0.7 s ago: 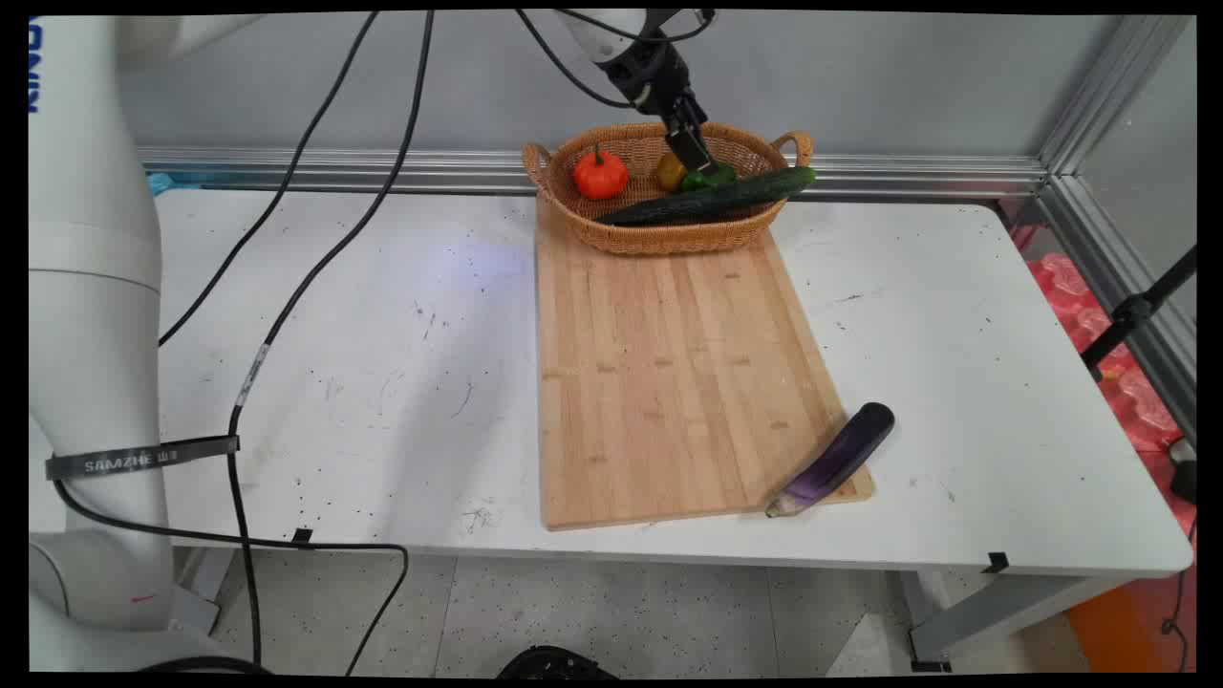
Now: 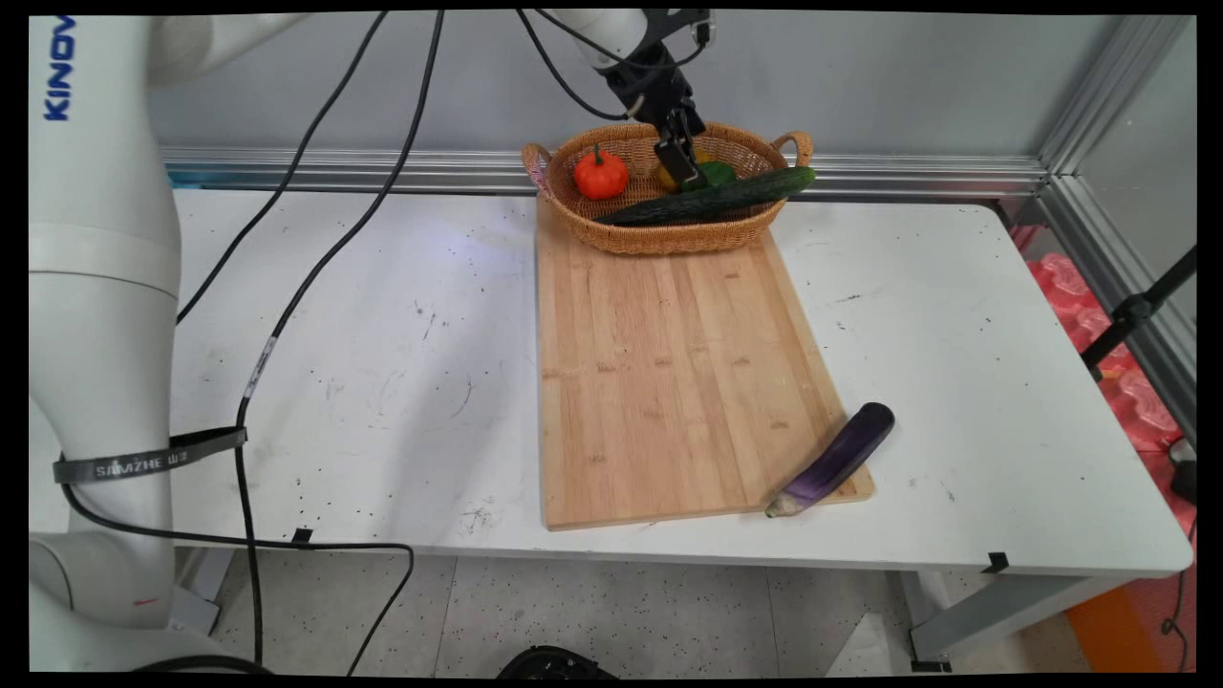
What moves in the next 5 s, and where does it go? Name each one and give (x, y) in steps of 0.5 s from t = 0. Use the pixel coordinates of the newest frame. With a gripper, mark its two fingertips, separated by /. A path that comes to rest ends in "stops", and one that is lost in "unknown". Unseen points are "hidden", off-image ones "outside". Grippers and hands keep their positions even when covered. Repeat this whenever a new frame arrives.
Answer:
long green cucumber: (709, 199) (709, 199) (709, 199) (706, 197) (701, 193) (714, 168) (743, 138) (778, 137) (783, 174) (767, 249) (753, 316)
black robot gripper: (686, 187)/(696, 153) (690, 198)/(698, 162) (694, 208)/(700, 170) (696, 212)/(699, 180) (696, 212)/(696, 189) (715, 183)/(712, 161) (745, 147)/(738, 126) (783, 150)/(772, 129) (795, 187)/(782, 166) (782, 266)/(771, 243) (769, 335)/(760, 310)

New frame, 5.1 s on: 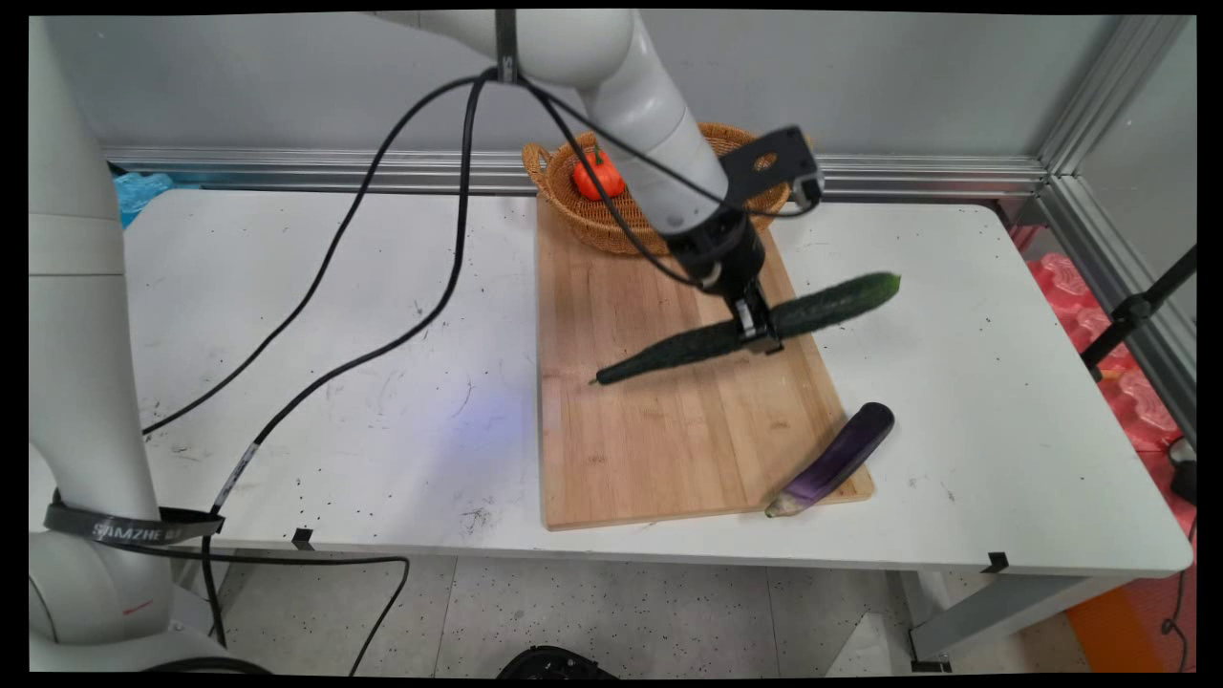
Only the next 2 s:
long green cucumber: (751, 331) (737, 376) (728, 401) (728, 407) (728, 413)
black robot gripper: (766, 350)/(757, 325) (752, 397)/(747, 372) (745, 420)/(740, 396) (746, 435)/(739, 396) (747, 449)/(738, 396)

